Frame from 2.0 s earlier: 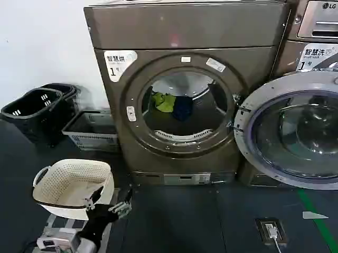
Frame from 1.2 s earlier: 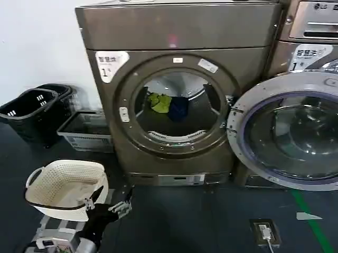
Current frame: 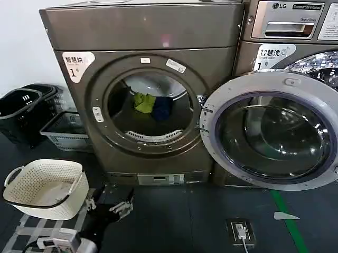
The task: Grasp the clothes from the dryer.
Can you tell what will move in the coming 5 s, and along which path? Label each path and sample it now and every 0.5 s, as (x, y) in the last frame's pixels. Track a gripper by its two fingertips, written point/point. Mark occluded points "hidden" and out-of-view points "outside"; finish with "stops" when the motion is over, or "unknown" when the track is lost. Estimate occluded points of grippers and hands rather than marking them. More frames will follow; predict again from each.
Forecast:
lime green cloth: (145, 103) (139, 103) (137, 103) (138, 106) (136, 110) (135, 114) (134, 118) (134, 122) (133, 126) (132, 129) hidden
robot gripper: (105, 186)/(134, 188) (104, 185)/(133, 186) (104, 182)/(133, 183) (105, 180)/(134, 182) (109, 179)/(137, 182) stops

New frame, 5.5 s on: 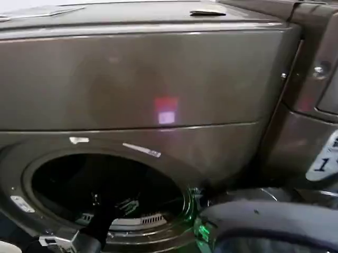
robot gripper: (110, 179)/(139, 183) (110, 179)/(139, 183) (116, 168)/(144, 172) outside outside outside outside outside outside outside outside

